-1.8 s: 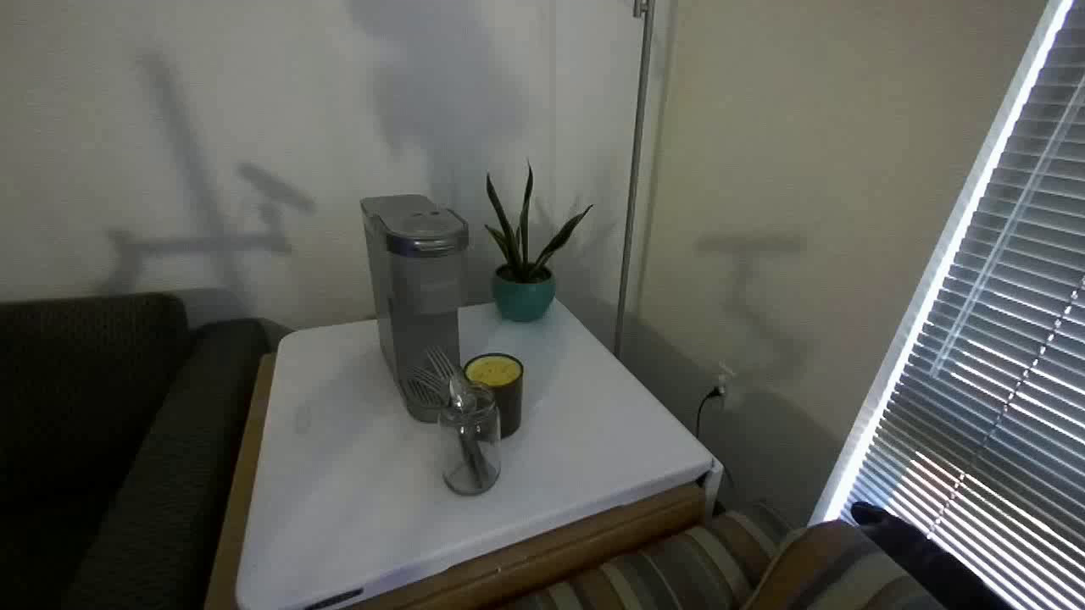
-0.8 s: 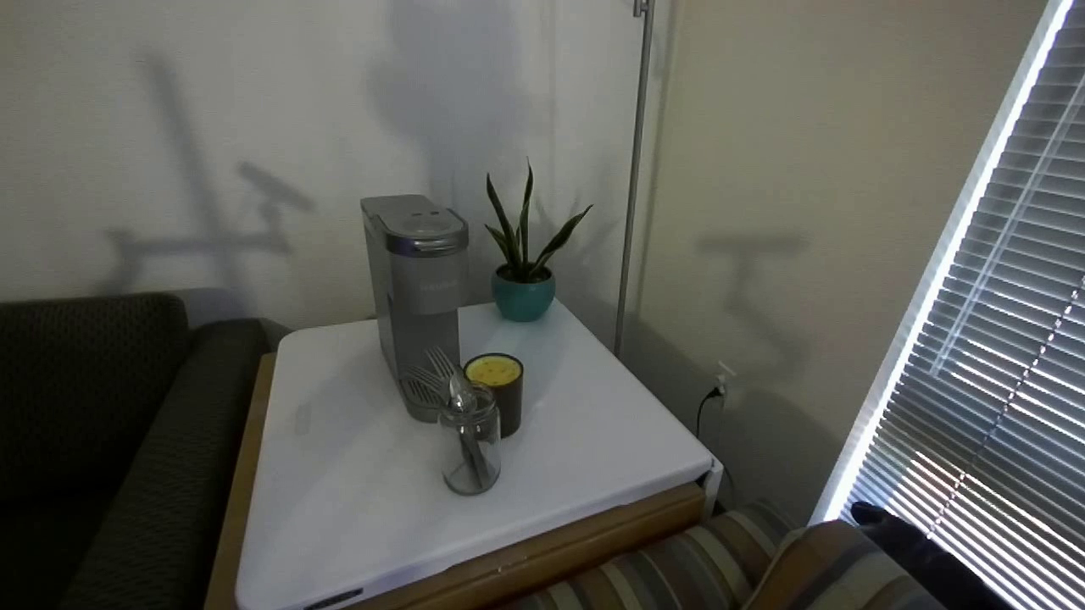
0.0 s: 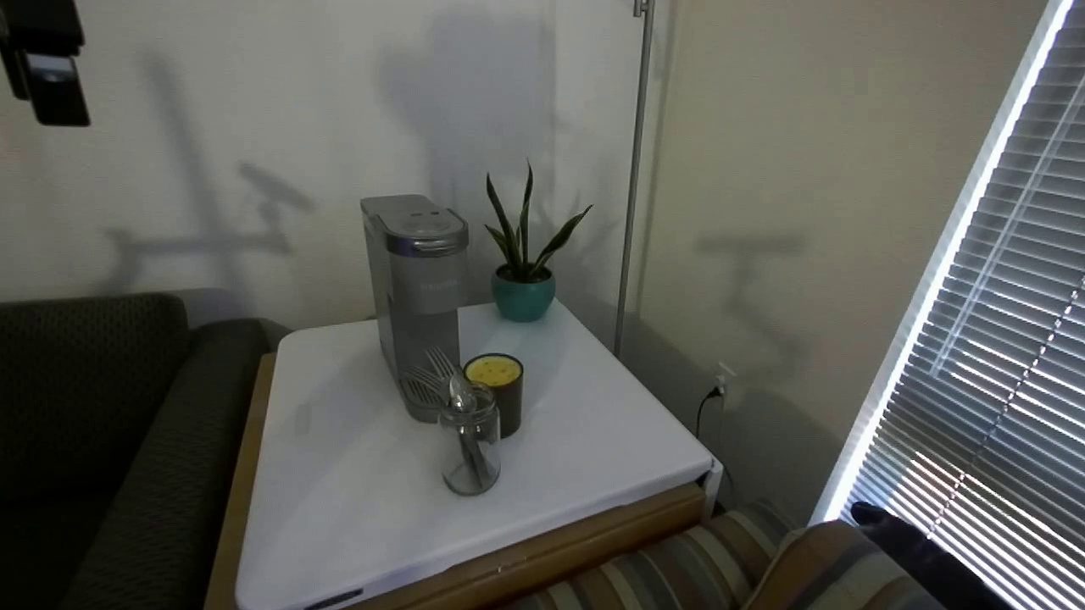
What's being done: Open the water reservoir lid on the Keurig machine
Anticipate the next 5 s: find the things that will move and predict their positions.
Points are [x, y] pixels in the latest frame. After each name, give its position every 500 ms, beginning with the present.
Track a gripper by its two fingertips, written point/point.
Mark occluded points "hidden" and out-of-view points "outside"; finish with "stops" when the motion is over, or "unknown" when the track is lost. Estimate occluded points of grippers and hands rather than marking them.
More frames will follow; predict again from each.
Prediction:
black robot gripper: [64, 124]/[27, 98] [103, 136]/[68, 113] [236, 217]/[197, 181] [314, 249]/[272, 205] [353, 245]/[307, 197] [404, 245]/[352, 190] [431, 243]/[376, 186] [436, 244]/[383, 186] [451, 245]/[399, 190] [463, 247]/[410, 193] [460, 259]/[408, 205]

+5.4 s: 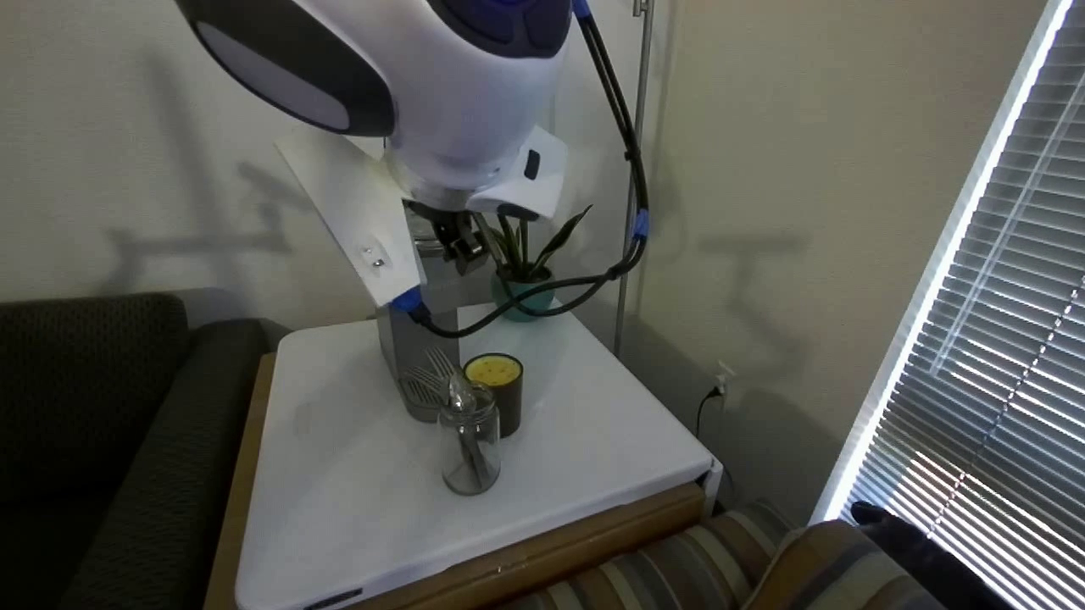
gray coffee maker lid with handle: [424, 227] [424, 227] hidden hidden [424, 227] [424, 227] [422, 226] [419, 224] [415, 218] [411, 210] [409, 206]
black robot gripper: [458, 269]/[407, 213] [455, 262]/[409, 211] [464, 266]/[419, 218] [477, 276]/[433, 229] [480, 269]/[439, 227] [478, 269]/[439, 227] [472, 258]/[433, 218] [465, 243]/[426, 206] [460, 229]/[422, 193] [454, 214]/[416, 178] [449, 192]/[411, 157]

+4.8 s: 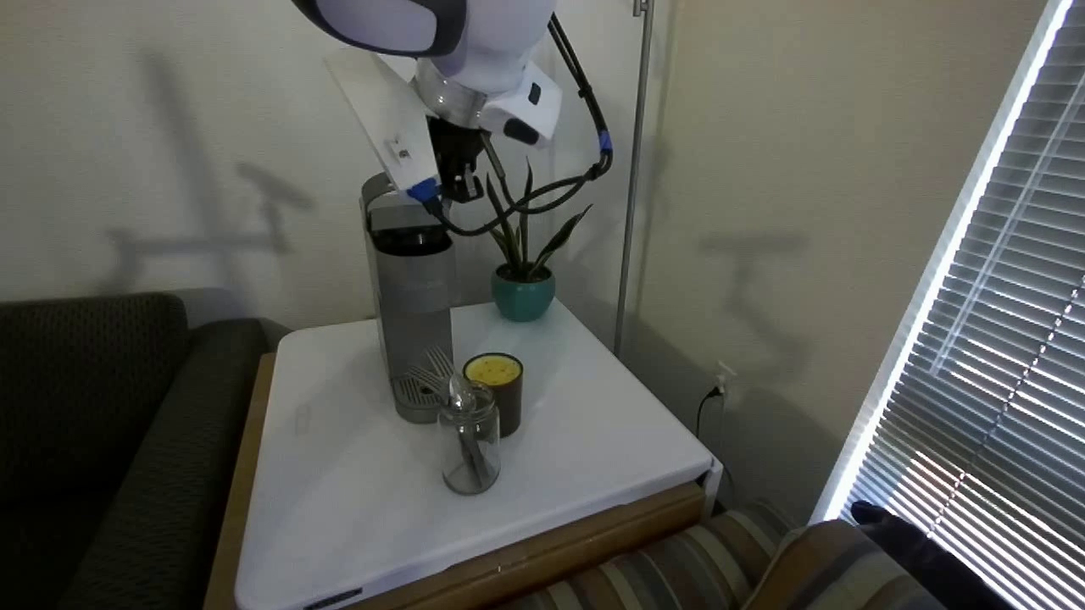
black robot gripper: [451, 203]/[412, 166] [446, 175]/[409, 144] [466, 193]/[436, 171] [470, 209]/[450, 195] [439, 218]/[425, 209] [418, 217]/[410, 211] [417, 213]/[409, 208] [419, 196]/[409, 192] [419, 185]/[409, 181] [417, 170]/[407, 169] [414, 160]/[401, 158]

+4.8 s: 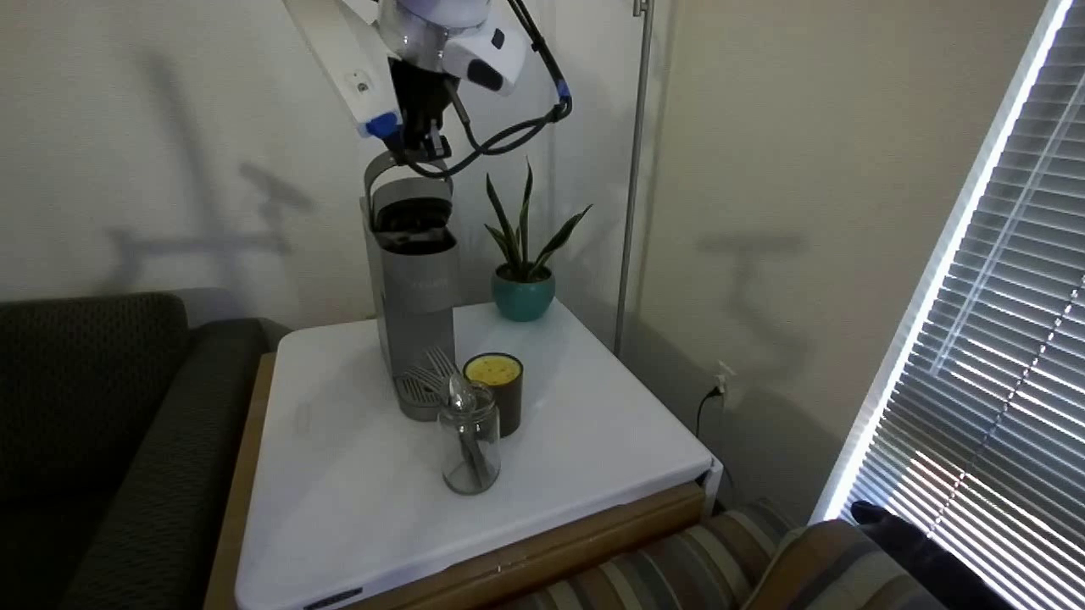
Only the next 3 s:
black robot gripper: [414, 163]/[402, 161] [414, 156]/[400, 153] [414, 152]/[401, 149] [414, 148]/[403, 146] [415, 140]/[406, 139] [439, 123]/[430, 120] [441, 88]/[419, 80]

